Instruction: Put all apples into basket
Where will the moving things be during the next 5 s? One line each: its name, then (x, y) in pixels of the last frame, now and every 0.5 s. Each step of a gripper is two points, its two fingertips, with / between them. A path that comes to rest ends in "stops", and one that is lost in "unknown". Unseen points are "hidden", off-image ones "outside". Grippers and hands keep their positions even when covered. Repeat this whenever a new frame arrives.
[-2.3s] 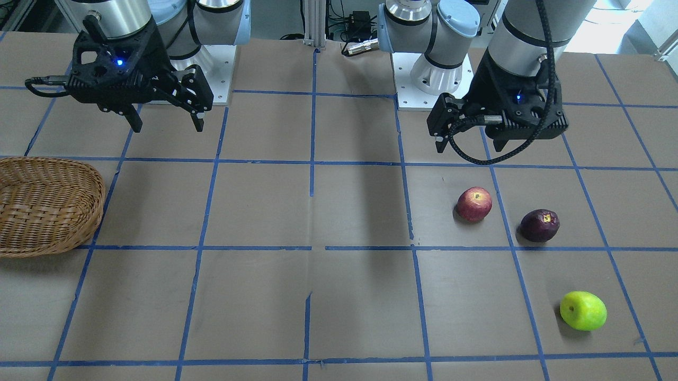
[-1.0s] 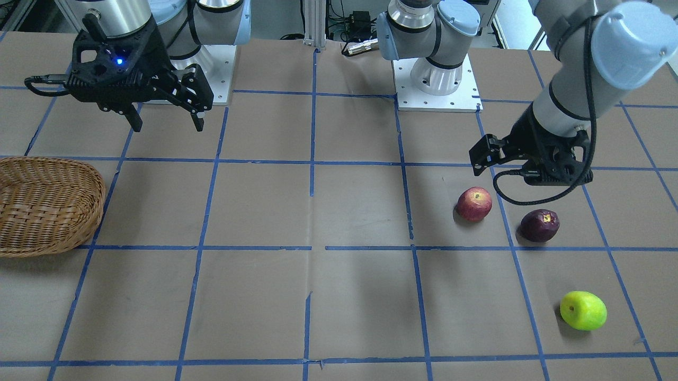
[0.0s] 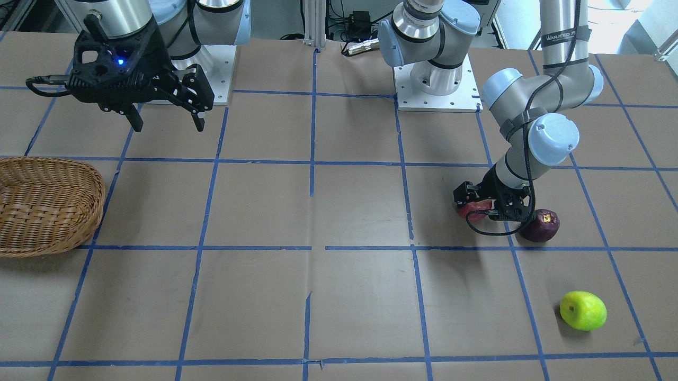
red apple: (474, 204) (449, 208) (409, 215) (328, 230) (310, 237) (304, 241) (304, 241) (304, 241) (304, 241) (295, 242) (273, 244)
dark purple apple: (539, 225) (539, 225) (539, 225) (539, 225) (539, 225) (539, 225) (539, 225) (539, 225) (539, 225) (523, 228) (486, 235)
robot's left gripper: (493, 207)/(459, 206) (488, 208)/(460, 208) (416, 214)/(387, 214) (340, 229)/(309, 227) (332, 242)/(295, 237) (396, 251)/(355, 245) (543, 228)/(501, 223) (573, 225)/(535, 219) (561, 232)/(525, 226) (554, 232)/(521, 225) (538, 232)/(507, 225)
robot's right gripper: (199, 129)/(142, 129) (199, 129)/(143, 129) (198, 129)/(141, 129) (198, 128)/(142, 129) (199, 129)/(142, 130) (199, 129)/(143, 129) (223, 173)/(170, 171) (300, 228)/(255, 222) (318, 241)/(278, 236) (319, 248)/(282, 243) (313, 250)/(282, 247)

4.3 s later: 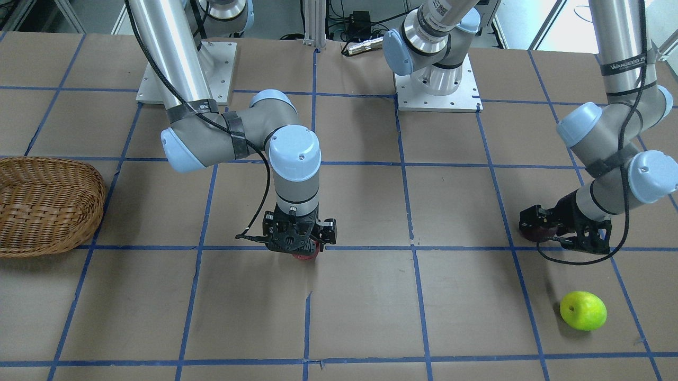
red apple: (304, 241) (282, 243) (261, 244) hidden hidden hidden hidden (11, 204) stops
dark purple apple: (539, 225) (502, 232) (465, 238) (411, 243) (357, 248) (310, 252) stops
green apple: (583, 310) (583, 310) (583, 310) (583, 310) (583, 310) (583, 310) (583, 310) (583, 310) (583, 310) (577, 308) (539, 290)
robot's left gripper: (554, 233)/(521, 227) (557, 228)/(527, 221) (482, 242)/(449, 236) (363, 242)/(331, 241) (325, 250)/(292, 252) (352, 253)/(312, 256) (527, 250)/(482, 249) (610, 294)/(567, 287) (614, 312)/(574, 304) (600, 314)/(571, 307) (581, 297)/(551, 288)
robot's right gripper: (320, 248)/(281, 243) (316, 249)/(285, 245) (276, 247)/(242, 245) (152, 228)/(114, 228) (39, 206)/(1, 206) outside outside (91, 205)/(45, 206) (236, 234)/(194, 227) (316, 250)/(276, 239) (331, 259)/(294, 250)

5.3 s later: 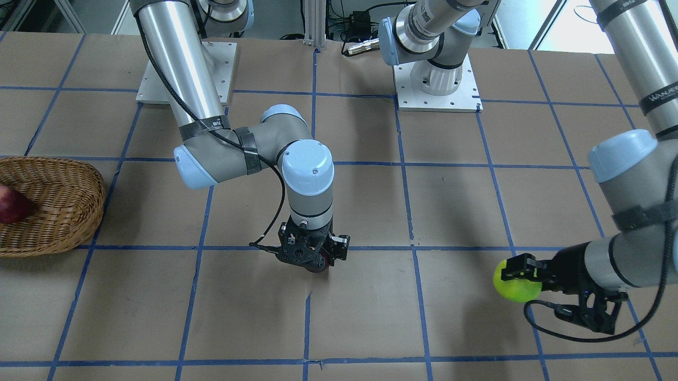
dark purple apple: (310, 252) (239, 246) (167, 236) (96, 216) (45, 204) (45, 210) (46, 216) (51, 217) (60, 214) stops
green apple: (517, 280) (451, 264) (389, 254) (340, 257) (304, 260) (305, 263) stops
robot's left gripper: (534, 285)/(504, 276) (476, 256)/(447, 249) (374, 251)/(343, 250) (315, 251)/(284, 251) (339, 253)/(300, 255) (364, 242)/(320, 246) (442, 179)/(391, 176) (486, 145)/(435, 143) (515, 144)/(463, 144) stops
robot's right gripper: (332, 262)/(298, 254) (297, 256)/(263, 249) (152, 232)/(113, 230) (78, 210)/(40, 211) (48, 208)/(12, 211) (30, 217)/outside (43, 210)/outside (121, 228)/(76, 231) (238, 265)/(194, 259) (312, 290)/(270, 284) (332, 281)/(291, 280)

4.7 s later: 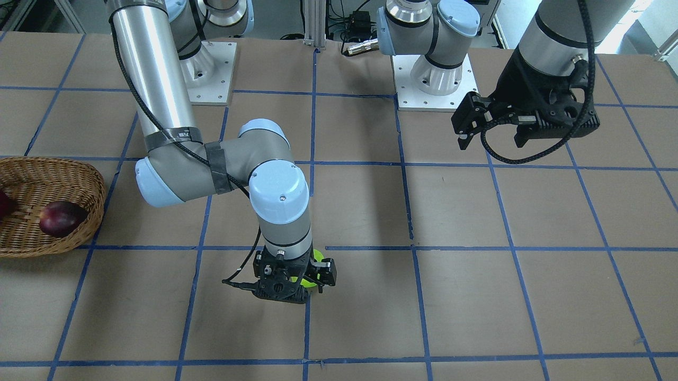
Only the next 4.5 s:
green apple: (306, 268) (303, 267) (301, 266) (203, 254) (68, 237) (51, 226) (34, 215) (19, 205) stops
robot's right gripper: (322, 287)/(281, 282) (332, 276)/(292, 279) (318, 270)/(284, 275) (259, 270)/(223, 271) (104, 242)/(66, 242) (23, 205)/outside (17, 199)/outside (6, 163)/outside (20, 120)/outside (146, 128)/(92, 121)

